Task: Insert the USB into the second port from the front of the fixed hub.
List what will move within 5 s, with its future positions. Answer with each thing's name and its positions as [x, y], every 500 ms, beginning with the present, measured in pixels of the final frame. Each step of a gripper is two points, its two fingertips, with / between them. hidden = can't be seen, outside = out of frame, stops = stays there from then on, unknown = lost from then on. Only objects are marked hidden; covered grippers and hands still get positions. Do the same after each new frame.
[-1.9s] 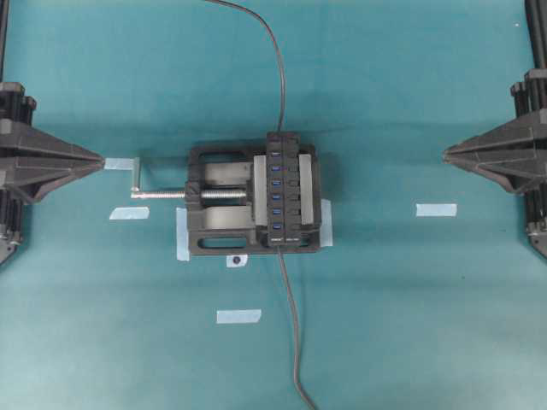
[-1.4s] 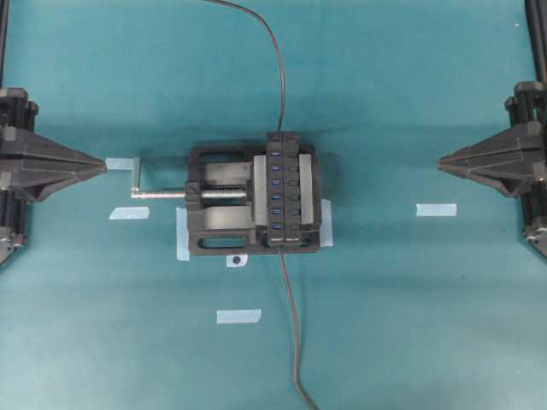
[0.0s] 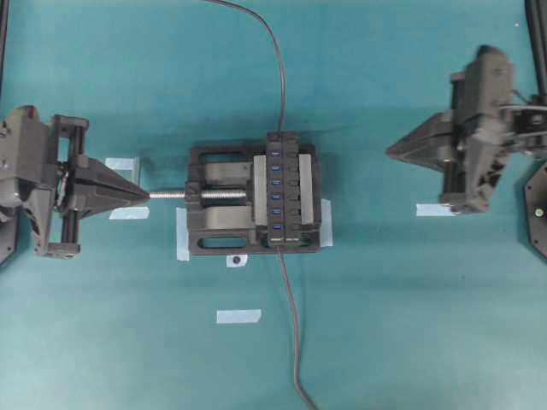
robot's right gripper: [391, 151]/[391, 151] [352, 147]/[352, 147] [315, 133]/[315, 133] [294, 127]/[294, 127] [288, 126]/[288, 126] [284, 133]/[284, 124] [282, 158]/[281, 111] [271, 157]/[270, 111] [270, 149]/[269, 113] [271, 136]/[271, 128] [270, 135]/[269, 129]

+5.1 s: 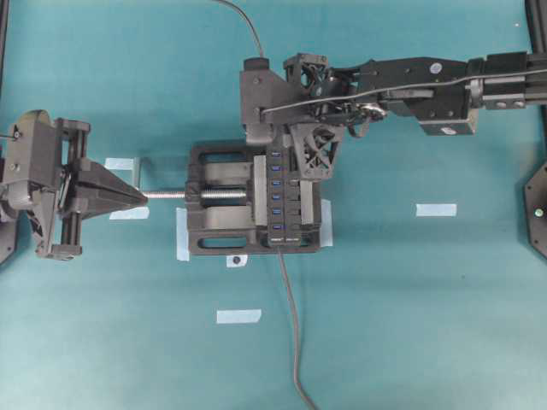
robot's right gripper: [269, 135]/[269, 128] [268, 136]/[268, 129] [263, 150]/[263, 143] [263, 156]/[263, 149] [269, 173]/[268, 166] [274, 188]/[273, 181] [270, 201]/[270, 194] [272, 204]/[271, 198] stops

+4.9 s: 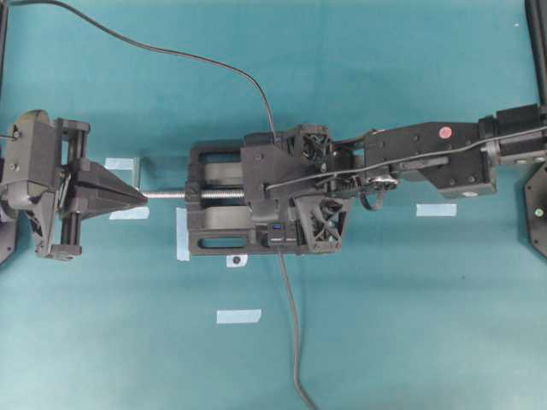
robot's right gripper: [271, 206]/[271, 199] [272, 207]/[271, 201] [272, 208]/[271, 202] [272, 208]/[272, 202] [274, 208]/[274, 202] [278, 209]/[277, 202] [277, 210]/[277, 203] [275, 210]/[275, 204] [271, 212]/[271, 201] [268, 226]/[266, 181] [271, 227]/[269, 182]

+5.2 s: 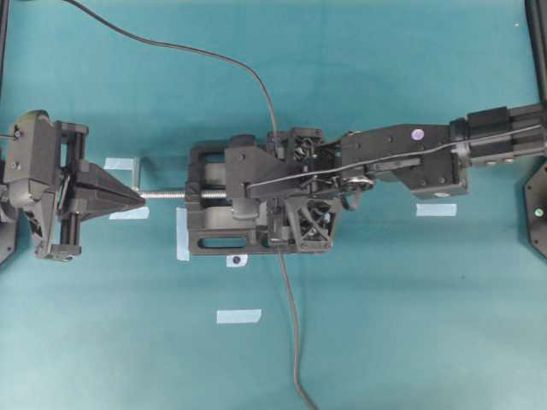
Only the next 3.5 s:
robot's right gripper: [276, 227]/[274, 182] [280, 226]/[277, 181] [286, 225]/[285, 178] stops

